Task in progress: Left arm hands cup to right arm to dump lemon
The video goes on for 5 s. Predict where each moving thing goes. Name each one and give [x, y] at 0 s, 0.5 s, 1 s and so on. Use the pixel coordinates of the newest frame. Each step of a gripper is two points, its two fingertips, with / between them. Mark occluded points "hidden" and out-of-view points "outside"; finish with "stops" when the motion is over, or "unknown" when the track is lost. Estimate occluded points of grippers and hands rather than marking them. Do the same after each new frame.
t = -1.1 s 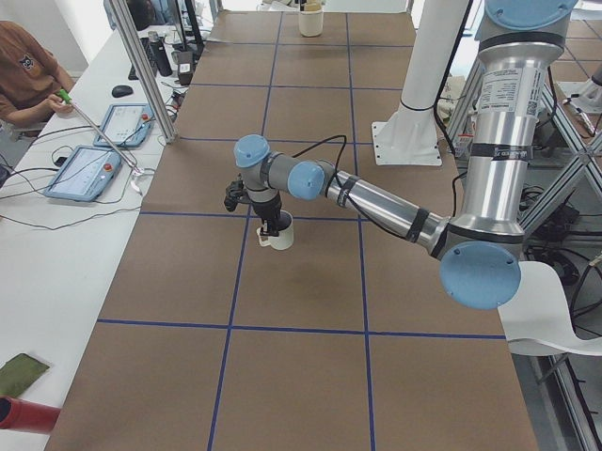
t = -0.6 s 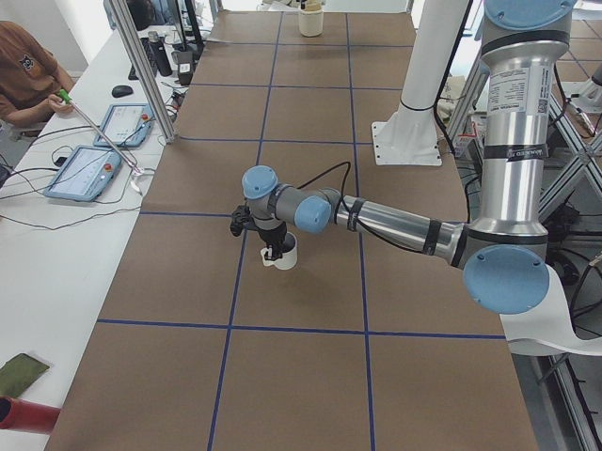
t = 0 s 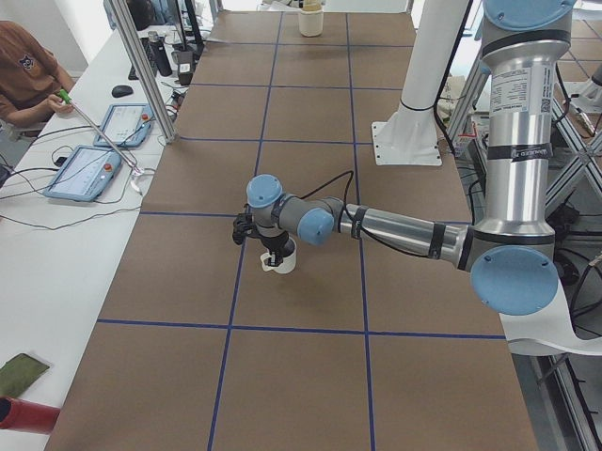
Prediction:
robot's left gripper: [280, 261]/[280, 260] [282, 257]/[283, 257] [286, 256]/[286, 255] [287, 257]/[287, 256] [285, 259]/[288, 246] [275, 259]/[282, 234] [260, 294]/[270, 264] [260, 320]/[268, 286] [262, 317]/[267, 283] [258, 313]/[265, 279] [254, 316]/[261, 283]
robot's right gripper: [304, 13]/[300, 6] [304, 12]/[299, 6] [304, 13]/[299, 6] [304, 13]/[299, 6] [304, 13]/[299, 6] [298, 6]/outside [298, 1]/outside [300, 0]/outside [299, 0]/outside [300, 2]/outside [301, 6]/outside

